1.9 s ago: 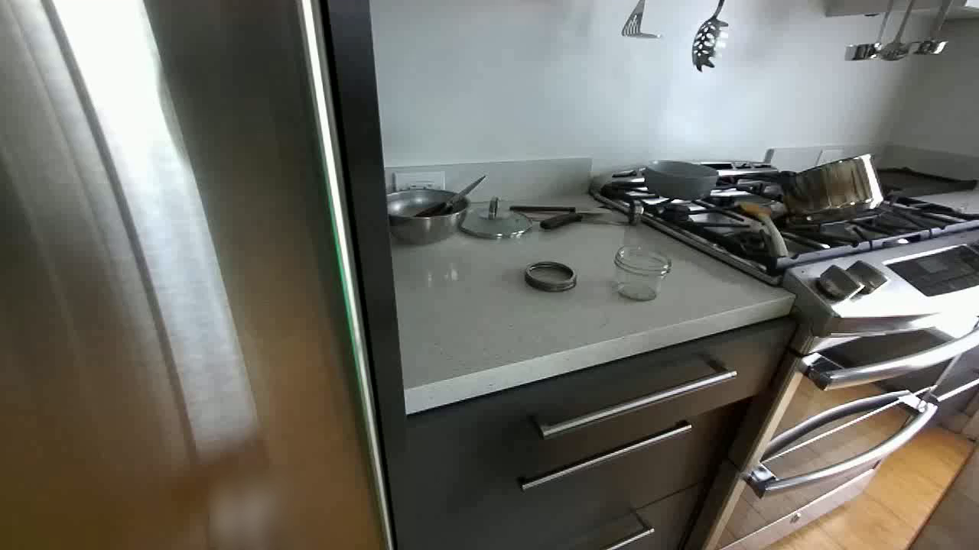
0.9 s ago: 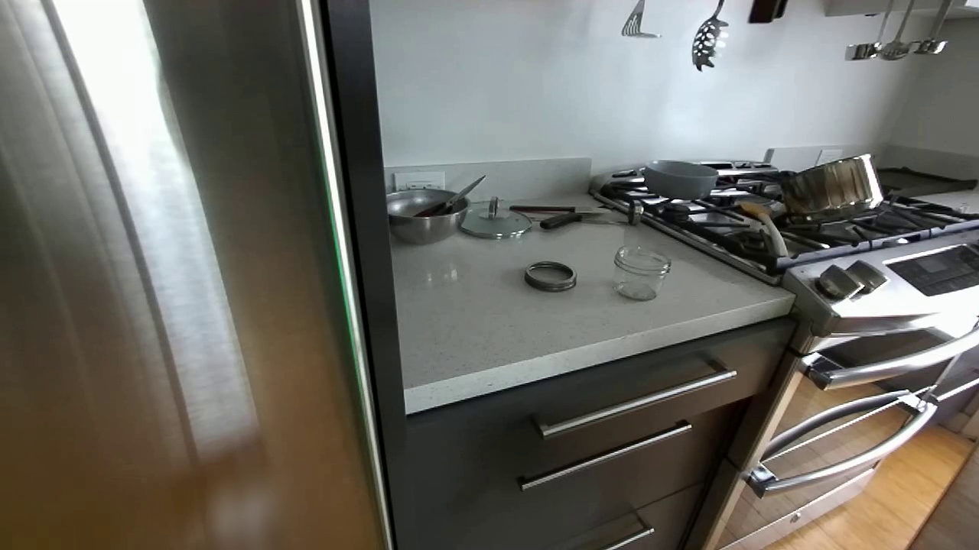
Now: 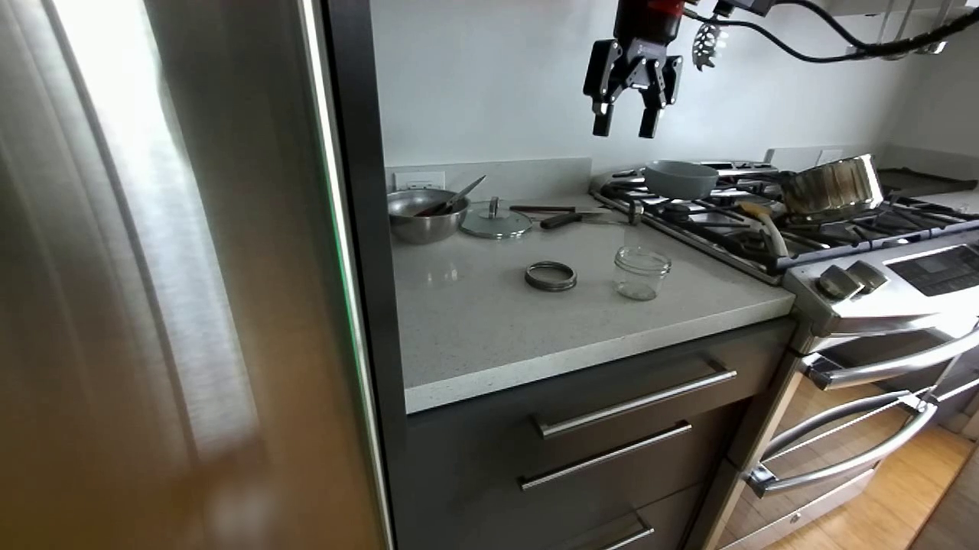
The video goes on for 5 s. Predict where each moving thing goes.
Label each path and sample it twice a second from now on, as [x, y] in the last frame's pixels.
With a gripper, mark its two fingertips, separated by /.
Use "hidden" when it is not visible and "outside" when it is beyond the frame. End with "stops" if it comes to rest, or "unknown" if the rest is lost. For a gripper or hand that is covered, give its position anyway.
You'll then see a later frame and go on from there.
gripper: [645, 138]/[604, 136] [646, 133]/[604, 131] [639, 155]/[597, 155] [631, 175]/[589, 177] [625, 184]/[584, 187] [619, 189]/[580, 193] [604, 211]/[566, 219] [599, 216]/[561, 224] [599, 216]/[561, 224] [592, 220]/[554, 228] [580, 233]/[545, 243]

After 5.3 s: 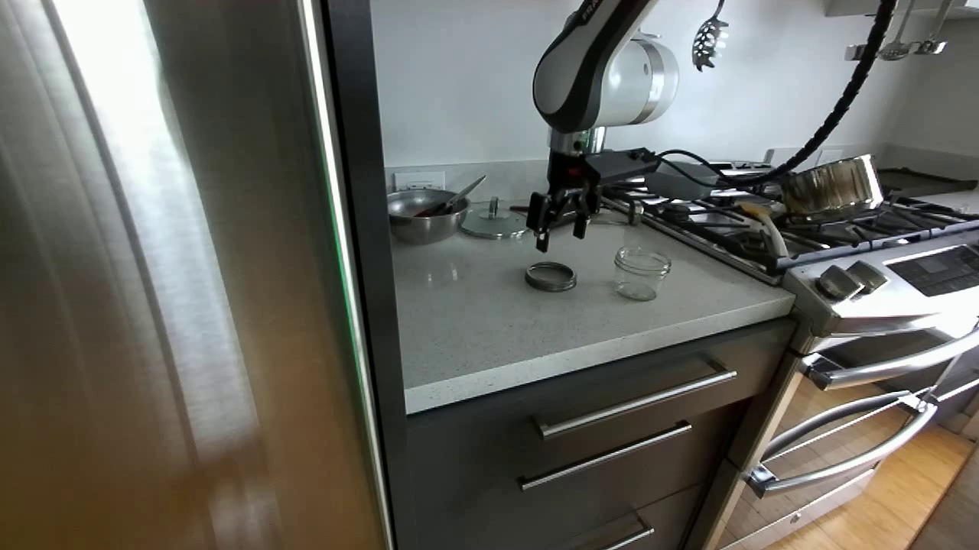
metal jar lid ring: [551, 277] [551, 277] [551, 277] [550, 276] [555, 275] [558, 276] [559, 274] [560, 271] [562, 255] [565, 242] [560, 245]
gripper: [576, 237]/[543, 250] [574, 241]/[546, 257] [565, 250]/[547, 261] [564, 247]/[541, 264] [568, 249]/[549, 262] [576, 248]/[555, 265] [579, 251]/[561, 266] [574, 258]/[567, 264] [570, 258]/[569, 258] [574, 246]/[574, 247] [572, 254]/[571, 255]

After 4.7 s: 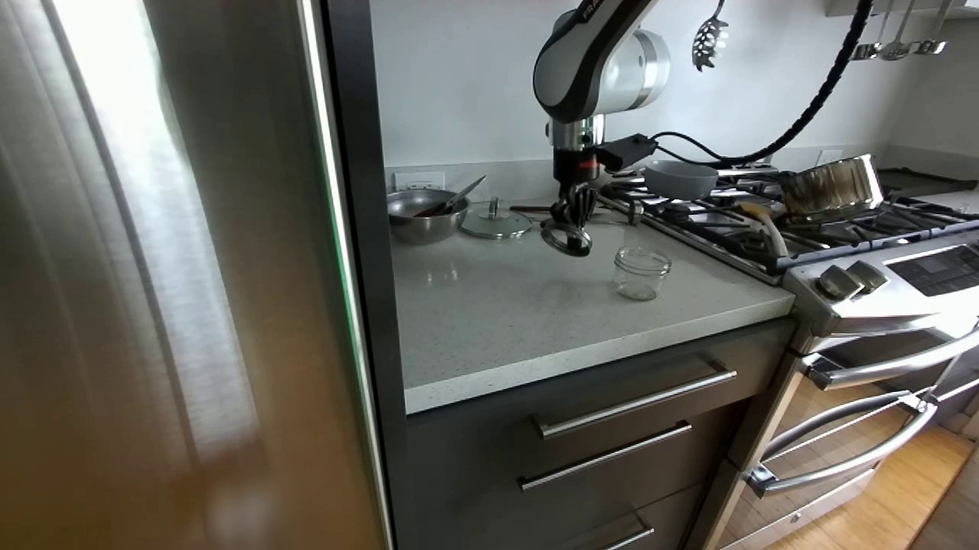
metal jar lid ring: [566, 240] [557, 247] [556, 262] [555, 277] [556, 278] [557, 278] [557, 278] [557, 278] [557, 277] [560, 263] [563, 247]
gripper: [575, 247]/[574, 248] [568, 256]/[568, 257] [566, 258]/[560, 262] [567, 255]/[556, 263] [568, 255]/[559, 262] [567, 252]/[558, 260] [560, 253]/[554, 261] [560, 258]/[555, 265] [559, 265]/[557, 268] [559, 265]/[557, 268] [561, 256]/[560, 257]

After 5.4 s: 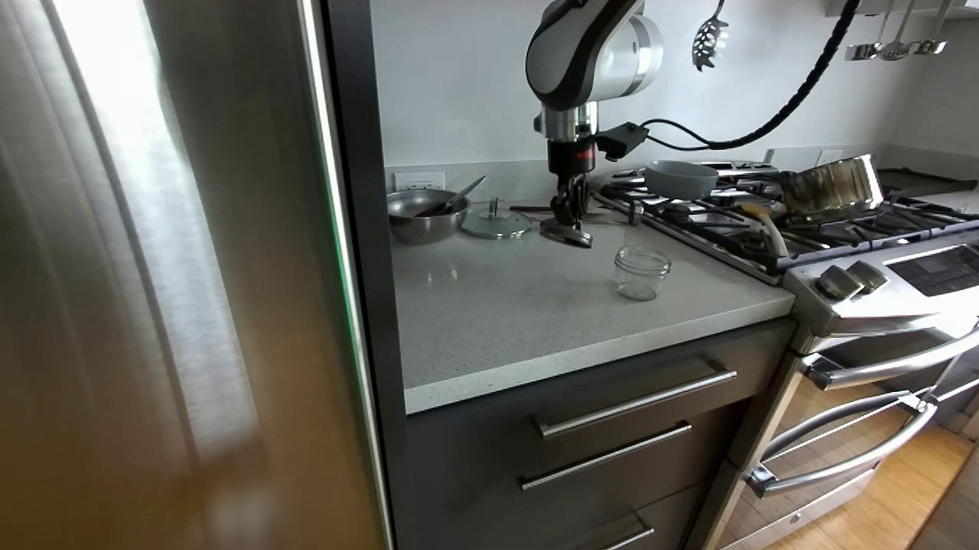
metal jar lid ring: [566, 234] [591, 235] [615, 235] [635, 234] [644, 238] [652, 242] [652, 248] [653, 253] [651, 254] [644, 254] [638, 255]
gripper: [574, 241]/[573, 242] [600, 243]/[598, 245] [633, 236]/[630, 238] [657, 234]/[655, 236] [671, 236]/[668, 238] [676, 240]/[673, 242] [676, 246]/[673, 249] [679, 250]/[676, 252] [679, 249]/[676, 251] [670, 250]/[667, 252] [664, 248]/[661, 250]

